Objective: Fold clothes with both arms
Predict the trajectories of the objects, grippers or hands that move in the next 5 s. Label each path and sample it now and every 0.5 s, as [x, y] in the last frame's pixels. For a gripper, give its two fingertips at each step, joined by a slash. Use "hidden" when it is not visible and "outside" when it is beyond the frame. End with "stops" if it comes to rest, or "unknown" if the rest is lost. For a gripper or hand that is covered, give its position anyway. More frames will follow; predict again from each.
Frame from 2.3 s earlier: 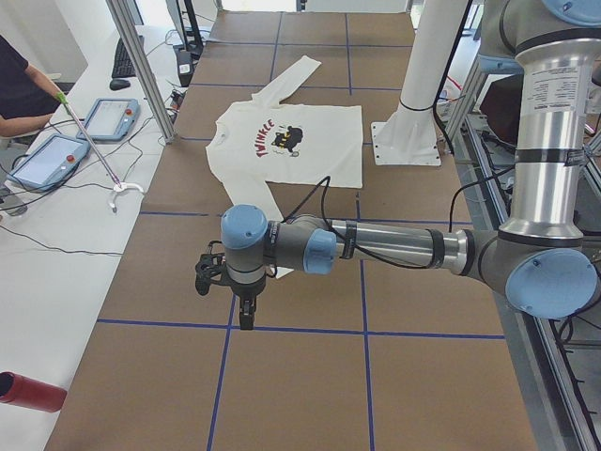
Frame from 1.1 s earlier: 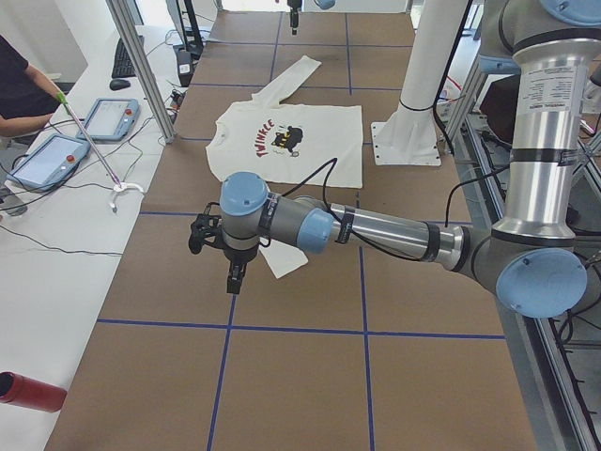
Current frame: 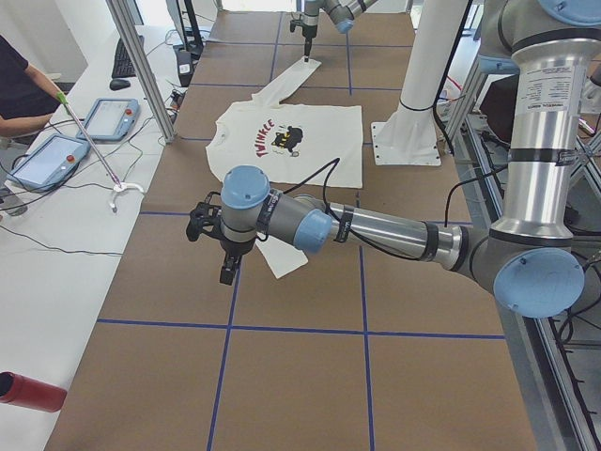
robot's left gripper: [229, 279]/[240, 248] [229, 279]/[240, 249] [229, 279]/[240, 249] [229, 279]/[240, 248] [229, 279]/[240, 249] [229, 281]/[240, 250] [227, 280]/[238, 249] [228, 284]/[239, 253] [228, 286]/[238, 255] [224, 288]/[235, 257] [218, 292]/[229, 262]
robot's right gripper: [307, 62]/[308, 55] [307, 62]/[309, 55] [308, 63]/[309, 57] [309, 64]/[309, 61] [308, 62]/[308, 62] [295, 66]/[295, 66] [257, 77]/[257, 77] [233, 99]/[233, 99] [247, 133]/[247, 132] [239, 145]/[241, 143] [237, 143]/[241, 137]

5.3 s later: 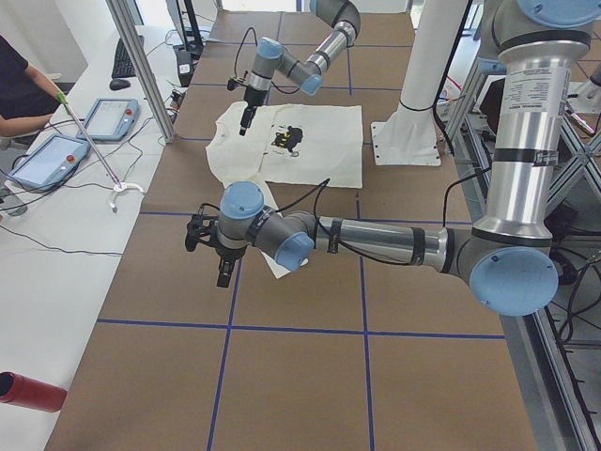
robot's left gripper: [224, 280]/[230, 251] [259, 269]/[256, 243] [282, 273]/[276, 249] [288, 276]/[281, 253] [290, 279]/[283, 257] [289, 274]/[284, 258] [288, 272]/[285, 261] [289, 273]/[285, 260] [287, 263]/[287, 262] [284, 228]/[284, 228] [266, 164]/[266, 163]
robot's right gripper: [243, 134]/[248, 127] [257, 103]/[259, 94] [268, 76]/[268, 68] [269, 74]/[269, 65] [269, 73]/[269, 65] [270, 73]/[269, 64] [270, 73]/[270, 64] [270, 73]/[270, 64] [270, 72]/[270, 64] [275, 71]/[275, 62] [288, 66]/[289, 57]

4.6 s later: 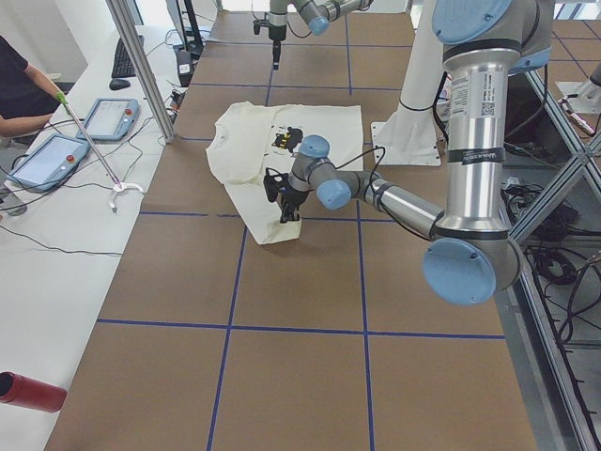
robot's left gripper: [282, 222]/[282, 221] [265, 154]/[265, 154] [254, 86]/[254, 86] [247, 85]/[247, 85] [260, 93]/[259, 89] [261, 104]/[261, 87] [265, 126]/[267, 109] [281, 140]/[287, 123] [287, 134]/[294, 117] stops
robot's right gripper: [276, 70]/[277, 62] [290, 66]/[291, 56] [295, 63]/[296, 54] [295, 64]/[296, 54] [294, 64]/[295, 55] [293, 67]/[294, 58] [302, 89]/[305, 81] [332, 106]/[336, 96] [350, 111]/[354, 101] [355, 113]/[358, 103] [357, 112]/[358, 108]

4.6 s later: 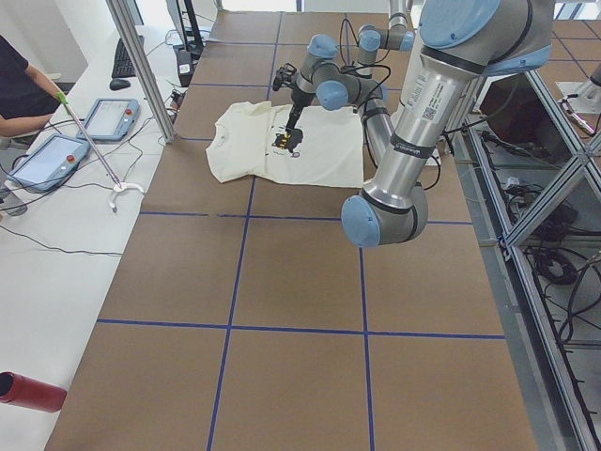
cream long-sleeve printed shirt: [285, 144] [285, 144] [285, 144] [285, 144] [286, 143] [287, 143] [287, 143] [288, 142] [290, 141] [291, 139] [296, 137]
robot's left gripper: [287, 131]/[294, 115] [288, 130]/[295, 114] [290, 136]/[296, 119] [318, 164]/[316, 146] [348, 176]/[342, 160] [358, 186]/[351, 173] [360, 188]/[355, 178] [361, 190]/[357, 181] [360, 187]/[359, 185] [362, 177]/[362, 177] [371, 159]/[371, 159]
robot's right gripper: [355, 113]/[358, 104] [357, 111]/[357, 109] [356, 108]/[356, 108] [353, 101]/[353, 101] [350, 98]/[350, 98] [350, 98]/[350, 98] [349, 98]/[349, 98] [348, 98]/[349, 97] [348, 97]/[348, 97] [348, 94]/[348, 93] [360, 85]/[360, 85]

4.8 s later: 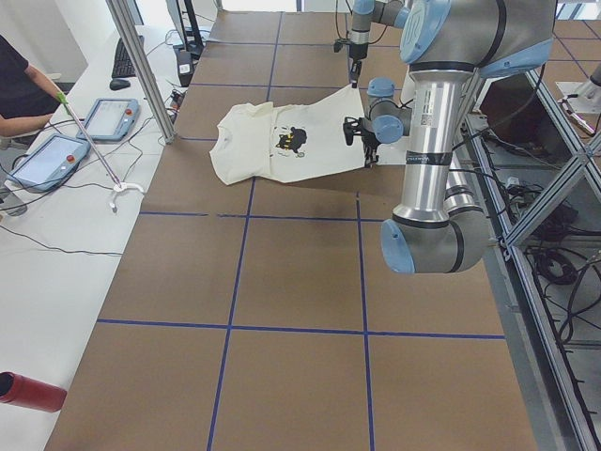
cream long-sleeve printed shirt: [292, 138] [306, 136] [319, 133] [310, 136] [301, 138] [294, 139] [291, 139] [289, 139] stops
robot's left gripper: [367, 166]/[367, 166] [385, 145]/[385, 144] [394, 137]/[394, 136] [367, 139]/[367, 139] [334, 145]/[334, 145] [307, 147]/[307, 147] [285, 160]/[285, 160] [271, 171]/[271, 170] [260, 174]/[260, 173] [258, 175]/[258, 175] [256, 176]/[255, 174]
robot's right gripper: [355, 88]/[355, 88] [376, 74]/[376, 74] [379, 69]/[379, 69] [348, 77]/[348, 77] [316, 76]/[316, 76] [300, 80]/[301, 79] [283, 82]/[283, 82] [271, 90]/[271, 90] [265, 96]/[265, 96] stops

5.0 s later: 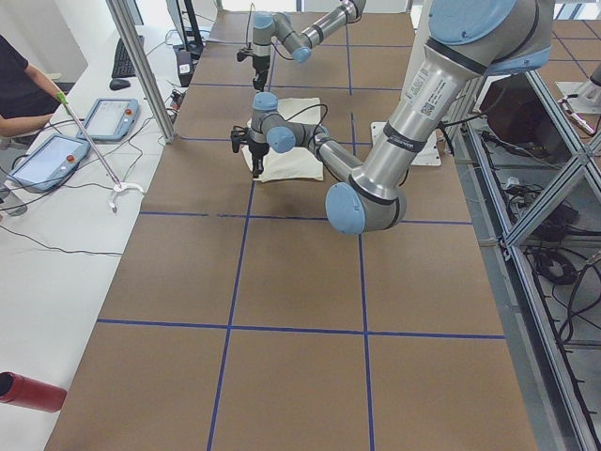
cream long-sleeve printed shirt: [285, 139] [285, 139] [285, 139] [285, 139] [286, 138] [299, 131] [320, 122] stops
robot's left gripper: [256, 176]/[255, 174] [259, 169]/[257, 152] [265, 159]/[263, 141] [266, 159]/[264, 141] [266, 159]/[264, 141] [266, 158]/[264, 140] [271, 154]/[269, 136] [285, 155]/[282, 137] [319, 159]/[312, 144] [334, 162]/[326, 149] [338, 163]/[331, 153]
robot's right gripper: [260, 97]/[262, 95] [277, 91]/[282, 85] [308, 96]/[311, 89] [316, 105]/[318, 97] [317, 103]/[317, 102] [334, 93]/[334, 92] [371, 91]/[371, 90] [360, 90]/[361, 84] [329, 76]/[333, 72] [323, 73]/[327, 70] [323, 73]/[326, 70]

